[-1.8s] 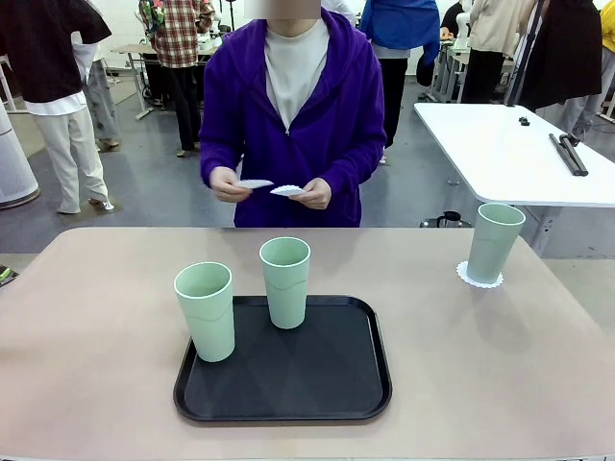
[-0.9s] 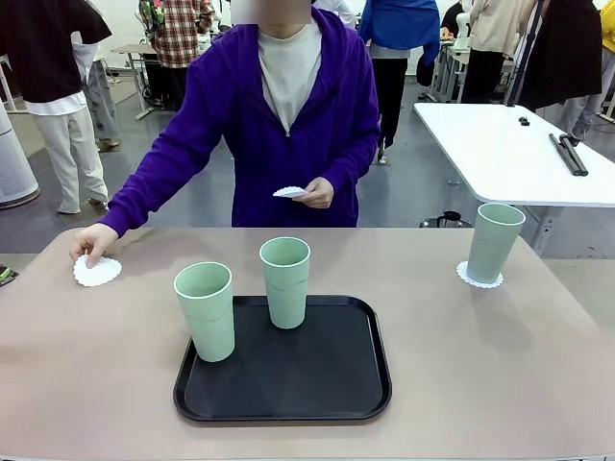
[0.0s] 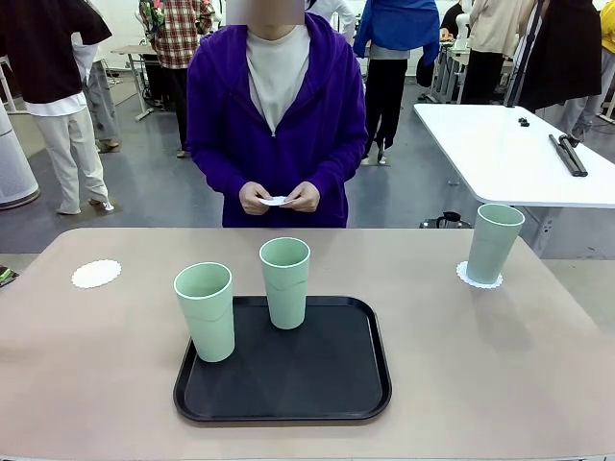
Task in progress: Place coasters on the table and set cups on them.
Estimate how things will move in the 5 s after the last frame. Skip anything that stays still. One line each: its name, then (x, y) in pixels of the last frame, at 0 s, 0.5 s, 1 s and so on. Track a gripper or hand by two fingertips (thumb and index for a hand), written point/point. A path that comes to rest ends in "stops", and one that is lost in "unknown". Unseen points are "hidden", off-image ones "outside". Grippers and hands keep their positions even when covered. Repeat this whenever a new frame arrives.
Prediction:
white paper coaster: (276, 201) (273, 200) (277, 199) (288, 200) (295, 199) stops
hand on the left: (270, 198)/(268, 205) (266, 197)/(264, 205) (271, 197)/(269, 204) (281, 199)/(279, 206) (285, 199)/(283, 206) (289, 197)/(286, 204) (289, 195)/(286, 203) (286, 195)/(285, 203) stops
hand on the right: (285, 200)/(282, 206) (283, 198)/(278, 205) (287, 197)/(282, 203) (297, 198)/(293, 203) (303, 197)/(300, 203) (307, 195)/(305, 201) stops
robot's left gripper: outside/(7, 276) outside/(7, 276) (1, 206)/(13, 240) (42, 209)/(50, 216) (116, 253)/(121, 238) (140, 263)/(143, 243) (142, 258)/(144, 236) (154, 268)/(160, 237) (131, 280)/(151, 255) (154, 319)/(178, 291) (159, 320)/(183, 292)

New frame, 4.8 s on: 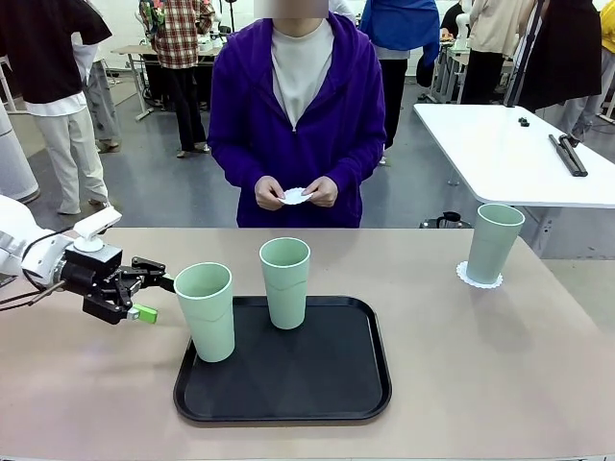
light green cup: (207, 309) (207, 309) (207, 309) (207, 309) (207, 309) (207, 309) (206, 308) (205, 303) (175, 254) (145, 205) (87, 189)
robot's left gripper: (159, 320)/(183, 291) (159, 321)/(183, 292) (179, 320)/(200, 291) (182, 331)/(204, 302) (187, 340)/(209, 309) (201, 347)/(225, 316) (217, 343)/(231, 324) (209, 341)/(231, 313) (162, 247)/(184, 223) (144, 224)/(167, 202) (107, 219)/(122, 203)

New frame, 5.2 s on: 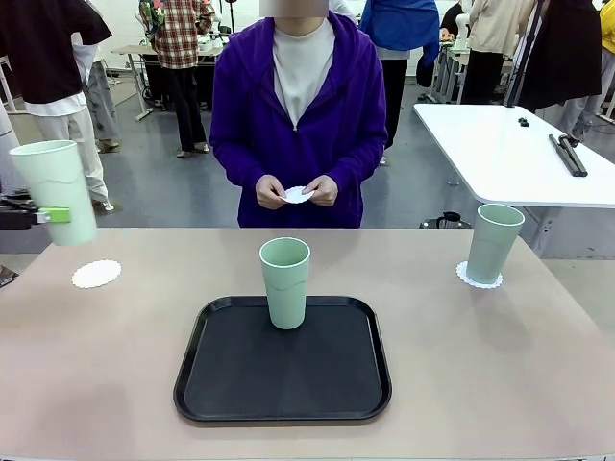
light green cup: (56, 191) (52, 190) (49, 189) (45, 187) (60, 201) (76, 218) (80, 229) (81, 234) (81, 239) stops
robot's left gripper: (77, 218)/(88, 204) (56, 212)/(58, 201) (66, 207)/(63, 197) (66, 209)/(63, 198) (75, 219)/(74, 208) (95, 243)/(95, 229) (96, 251)/(96, 235) (97, 255)/(97, 239) (98, 261)/(100, 244) stops

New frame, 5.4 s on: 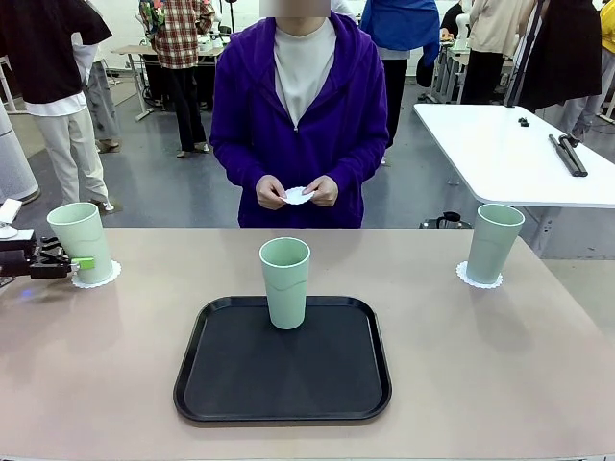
robot's left gripper: (95, 264)/(98, 245) (92, 274)/(96, 254) (72, 274)/(76, 252) (41, 280)/(46, 258) outside outside (31, 205)/(5, 186) (41, 221)/(15, 203) (42, 219)/(15, 200) (44, 230)/(15, 214) (35, 287)/outside

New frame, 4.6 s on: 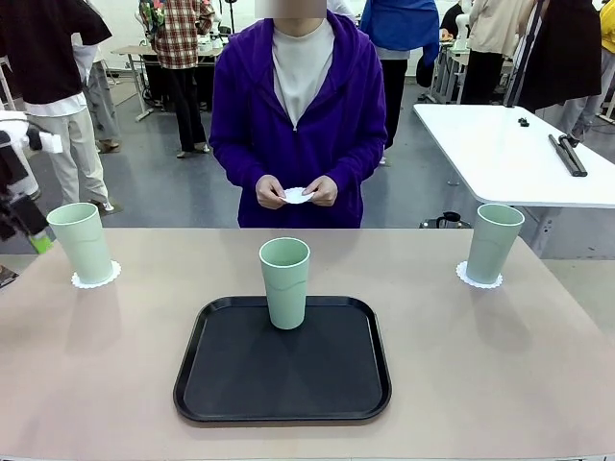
white paper coaster: (297, 195) (297, 194) (297, 193) (297, 191) (298, 190) (299, 190) (292, 205) (292, 245) (293, 268) stops
hand on the left: (284, 197)/(284, 203) (285, 195)/(284, 201) (285, 193)/(284, 199) (285, 191)/(284, 198) (287, 189)/(286, 197) (287, 189)/(286, 196) (276, 205)/(275, 211) (273, 241)/(268, 246) (281, 241)/(277, 248) (293, 207)/(297, 219) (290, 202)/(295, 213)
hand on the right: (302, 193)/(307, 199) (303, 191)/(307, 198) (304, 190)/(307, 196) (304, 189)/(307, 196) (306, 188)/(307, 195) (308, 188)/(306, 195) (298, 179)/(293, 194) (294, 176)/(289, 194) (290, 181)/(288, 198) (281, 189)/(284, 203) (274, 191)/(278, 204)
robot's left gripper: (46, 245)/(14, 232) (34, 289)/outside (36, 256)/(25, 266) outside outside outside stops

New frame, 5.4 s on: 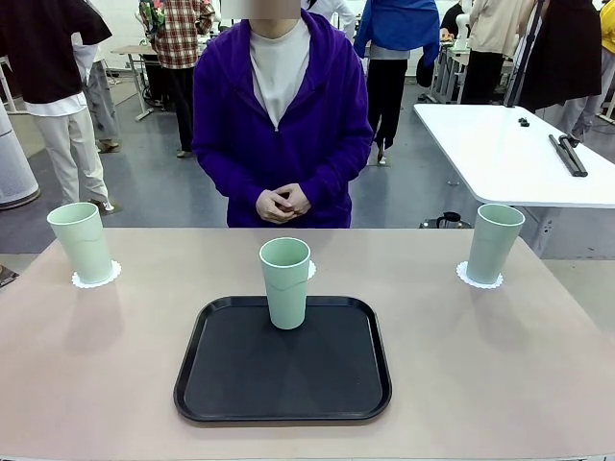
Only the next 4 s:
hand on the left: (289, 204)/(293, 214) (292, 206)/(294, 217) (298, 204)/(303, 221) (303, 202)/(308, 215) (307, 200)/(311, 209) (307, 201)/(311, 210) (306, 203)/(310, 211) (303, 204)/(306, 211) (299, 203)/(302, 210)
hand on the right: (273, 192)/(278, 206) (277, 194)/(281, 207) (288, 192)/(287, 212) (291, 191)/(291, 210) (293, 190)/(293, 208) (293, 191)/(294, 209) (292, 191)/(293, 210) (289, 191)/(289, 211) (285, 192)/(285, 209)
robot's right gripper: outside (553, 153)/(555, 141) (435, 196)/(432, 205) (391, 246)/(387, 262) (390, 246)/(386, 262) (381, 239)/(378, 257) (360, 209)/(358, 232) (348, 246)/(351, 271) (334, 262)/(335, 285)

